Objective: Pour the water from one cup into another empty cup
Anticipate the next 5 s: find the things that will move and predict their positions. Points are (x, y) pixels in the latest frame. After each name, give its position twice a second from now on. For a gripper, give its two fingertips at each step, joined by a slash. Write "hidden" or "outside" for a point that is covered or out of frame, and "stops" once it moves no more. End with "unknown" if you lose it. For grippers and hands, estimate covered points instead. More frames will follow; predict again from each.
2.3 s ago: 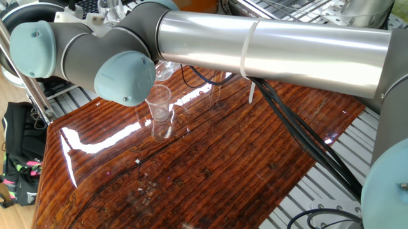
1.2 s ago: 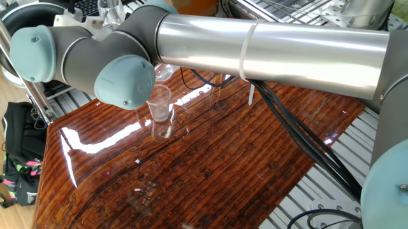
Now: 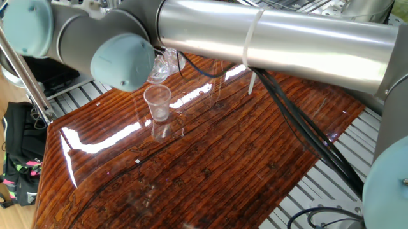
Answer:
clear glass mug with handle: (165, 65) (165, 64) (167, 67) (169, 72) (169, 78) (169, 78) (174, 77) (186, 73) (195, 80) (198, 83) (198, 83)
gripper: (164, 46)/(164, 46) (166, 44)/(166, 43) (172, 49)/(172, 49) (172, 62)/(173, 62) (174, 70)/(174, 70) (179, 69)/(180, 68) (184, 63)/(185, 63) (191, 60)/(192, 60) (200, 66)/(200, 65) (204, 73)/(204, 72) (207, 76)/(207, 76)

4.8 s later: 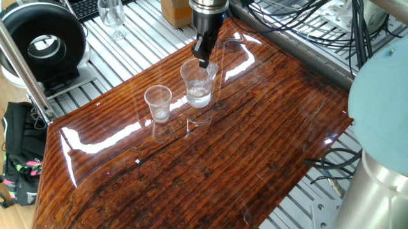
clear glass mug with handle: (198, 83) (198, 83) (208, 95) (213, 102) (214, 102) (214, 102) (214, 102) (214, 102) (210, 105) stops
gripper: (203, 69)/(203, 69) (206, 75)/(206, 75) (207, 79)/(208, 78) (215, 83)/(215, 83) (217, 86)/(217, 86) (217, 87)/(218, 86) (217, 88)/(217, 87) (216, 88)/(216, 88) (214, 89)/(214, 89) stops

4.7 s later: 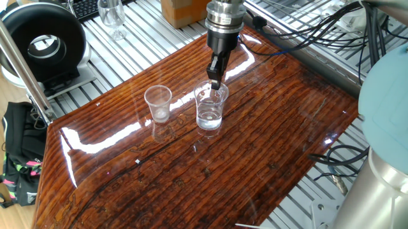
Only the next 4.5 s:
gripper: (213, 90)/(214, 89) (212, 90)/(213, 89) (212, 90)/(212, 89) (211, 90)/(212, 89) (211, 90)/(213, 89) (211, 90)/(212, 88) (210, 92)/(213, 87) (209, 92)/(213, 86) (209, 91)/(214, 84) (211, 83)/(215, 76)

